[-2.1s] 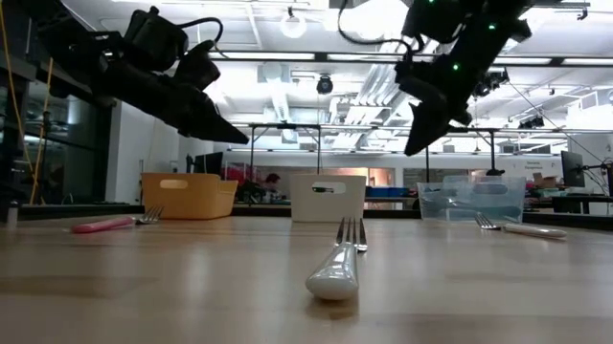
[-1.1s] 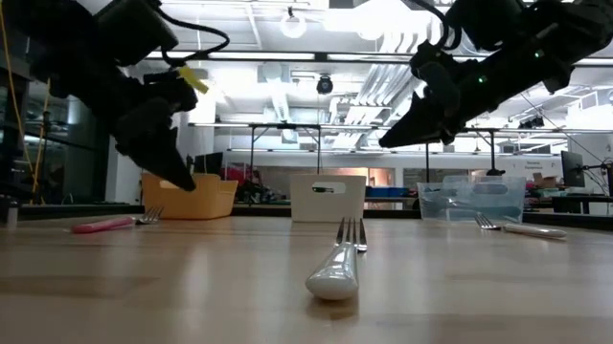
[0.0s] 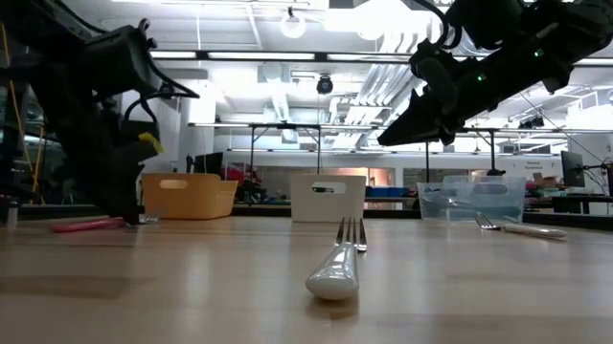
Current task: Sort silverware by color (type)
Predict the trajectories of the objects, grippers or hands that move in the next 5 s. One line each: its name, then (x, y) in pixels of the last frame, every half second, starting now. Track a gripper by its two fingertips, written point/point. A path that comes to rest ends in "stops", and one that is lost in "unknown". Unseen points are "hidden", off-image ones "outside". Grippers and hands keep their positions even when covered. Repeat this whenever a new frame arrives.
pink-handled fork: (105, 225) (120, 213) (181, 174) (253, 128) (326, 82) (329, 80) (333, 80) (345, 91) (362, 128) (333, 140) (333, 161)
robot's left gripper: (125, 223)/(133, 224) (151, 219)/(152, 219) (252, 136)/(253, 135) (302, 88)/(303, 86) (329, 75)/(330, 73) (329, 70)/(329, 68) (328, 76)/(330, 72) (325, 94)/(329, 88) (299, 112)/(304, 109) (285, 116)/(290, 112) (274, 94)/(278, 90)
robot's right gripper: (378, 142)/(379, 143) (378, 142)/(379, 143) (377, 140)/(378, 141) (363, 123)/(365, 125) (327, 79)/(337, 91) (304, 108)/(309, 111) (311, 120)/(312, 120) (334, 118)/(334, 118) (352, 150)/(352, 150) (325, 165)/(325, 165) (328, 187)/(328, 187)

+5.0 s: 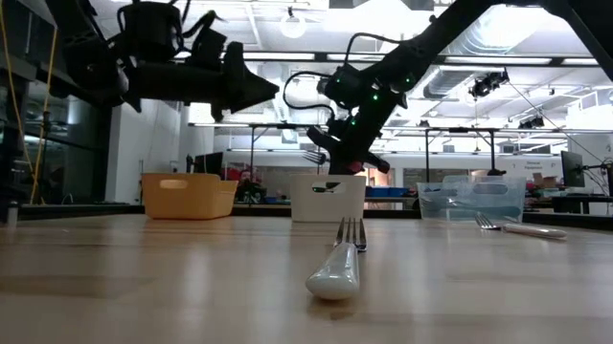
pink-handled fork: (333, 161) (334, 172) (335, 175) hidden hidden hidden hidden hidden hidden hidden hidden
white-handled fork: (521, 227) (521, 227) (521, 227) (521, 227) (521, 227) (521, 227) (514, 227) (505, 227) stops
robot's right gripper: (328, 187)/(328, 187) (327, 190)/(328, 191) (327, 193)/(328, 193) (322, 190)/(332, 194) (344, 145)/(345, 145) (442, 166)/(442, 166) (507, 219)/(520, 218) (503, 235)/(510, 235) (430, 194)/(430, 194) (439, 200)/(441, 201) (471, 218)/(477, 216)

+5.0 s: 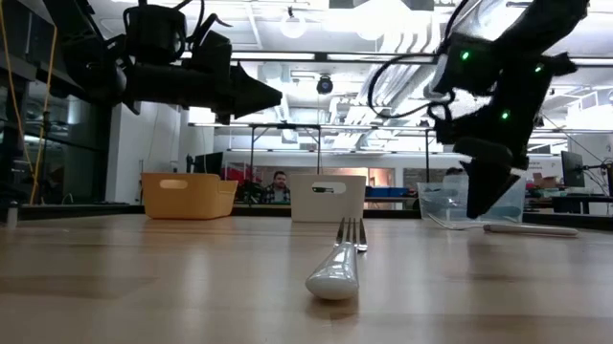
white-handled fork: (503, 227) (503, 227) (444, 188) (384, 148) (344, 106) (334, 61) (328, 32) (329, 32) (326, 37) (285, 67) (211, 124)
robot's left gripper: (279, 100)/(281, 95) (279, 101)/(281, 96) (271, 102)/(272, 98) (250, 95)/(251, 91) (258, 85)/(257, 78) (309, 51)/(307, 37) (321, 36)/(319, 21) (339, 30)/(337, 17) (337, 31)/(337, 29) (295, 81)/(296, 80) (211, 137)/(213, 136)
robot's right gripper: (471, 218)/(477, 216) (476, 238)/(479, 237) (439, 218)/(439, 218) (349, 141)/(349, 142) (322, 60)/(322, 60) (321, 15)/(321, 15) (322, 4)/(322, 4) (322, 3)/(322, 3) (322, 6)/(322, 7) (327, 26)/(332, 37) (341, 62)/(341, 63)

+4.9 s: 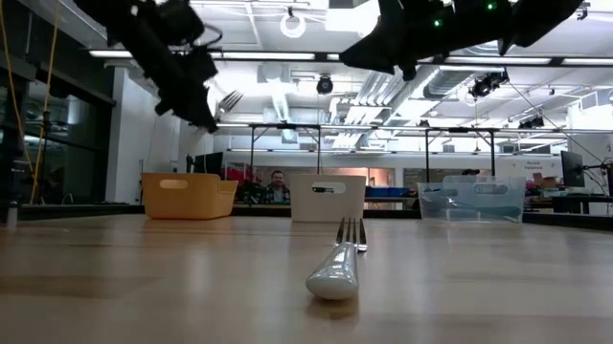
white-handled fork: (213, 117) (204, 154) (198, 177) hidden hidden hidden hidden hidden hidden hidden hidden
robot's left gripper: (213, 129)/(214, 128) (204, 176)/(206, 175) (193, 185)/(198, 184) (190, 155)/(194, 154) (144, 136)/(144, 134) (30, 145)/(21, 140) outside outside outside outside (63, 178)/(62, 178)
robot's right gripper: (339, 59)/(342, 62) (340, 57)/(340, 58) (340, 62)/(341, 63) (348, 95)/(348, 95) (374, 122)/(374, 122) (376, 118)/(376, 118) stops

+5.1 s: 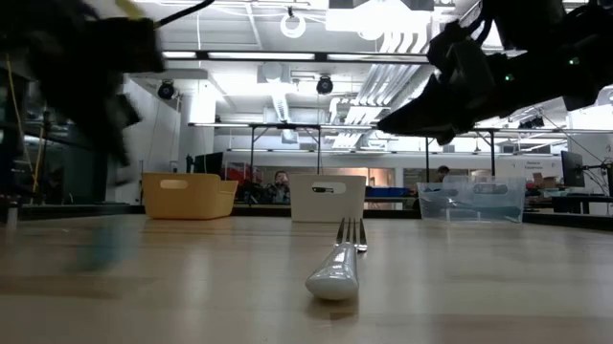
teal-handled fork: (111, 212) (178, 190) (246, 167) (310, 145) (360, 126) (415, 123) (455, 151) (463, 187) (464, 207) (463, 212) (463, 212)
robot's left gripper: (122, 166)/(121, 166) (239, 126)/(239, 126) (250, 113)/(250, 113) (253, 110)/(253, 109) (251, 66)/(251, 63) (236, 84)/(236, 84) (232, 94)/(232, 94) (232, 94)/(232, 94) (232, 94)/(232, 94) (232, 94)/(232, 94) (229, 89)/(229, 89)
robot's right gripper: (377, 126)/(377, 127) (322, 112)/(327, 121) (269, 141)/(278, 149) (272, 148)/(272, 148) (304, 132)/(305, 132) (413, 128)/(413, 128) (453, 174)/(453, 174) (459, 194)/(459, 194) (447, 183)/(453, 180) (455, 156)/(457, 156) (573, 184)/(574, 184)

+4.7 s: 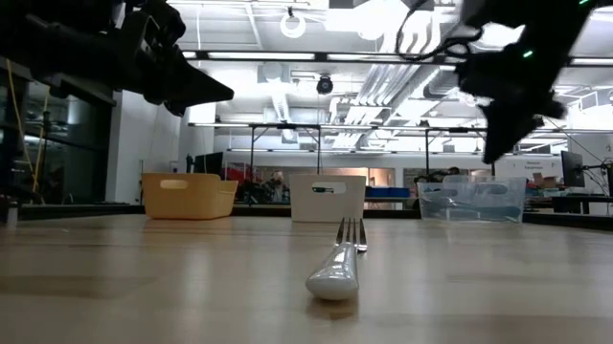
red-handled fork: hidden hidden hidden (607, 228) (537, 209) (454, 198) (372, 191) (325, 191) hidden hidden hidden
robot's left gripper: (231, 95)/(231, 95) (229, 91)/(229, 91) (228, 91)/(228, 91) (227, 95)/(227, 95) (212, 102)/(212, 102) (213, 94)/(213, 94) (213, 95)/(213, 95) (213, 97)/(213, 97) (212, 100)/(212, 100) (210, 113)/(210, 113) (207, 115)/(207, 115)
robot's right gripper: (486, 163)/(487, 163) outside outside outside (523, 212)/(525, 212) (338, 146)/(340, 147) (314, 156)/(315, 157) (315, 190)/(317, 191) (321, 159)/(328, 160) (292, 170)/(292, 170) (333, 168)/(333, 168)

